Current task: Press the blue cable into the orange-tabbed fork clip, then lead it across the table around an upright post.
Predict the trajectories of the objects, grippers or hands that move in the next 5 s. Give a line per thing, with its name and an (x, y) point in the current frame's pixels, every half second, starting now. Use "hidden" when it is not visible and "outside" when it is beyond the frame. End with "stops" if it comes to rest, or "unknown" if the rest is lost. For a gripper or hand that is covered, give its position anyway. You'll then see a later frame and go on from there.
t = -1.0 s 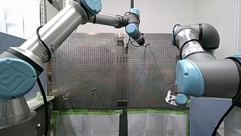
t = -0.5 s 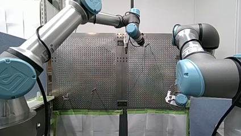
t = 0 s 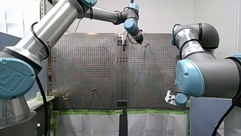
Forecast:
robot's left gripper: (141, 40) (138, 32) (135, 23) (131, 15) (129, 16) (128, 24) (127, 31) (126, 37) (123, 47) (118, 58) (114, 67)

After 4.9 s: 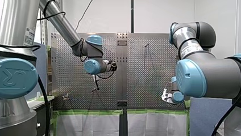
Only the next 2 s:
robot's left gripper: (115, 66) (110, 73) stops

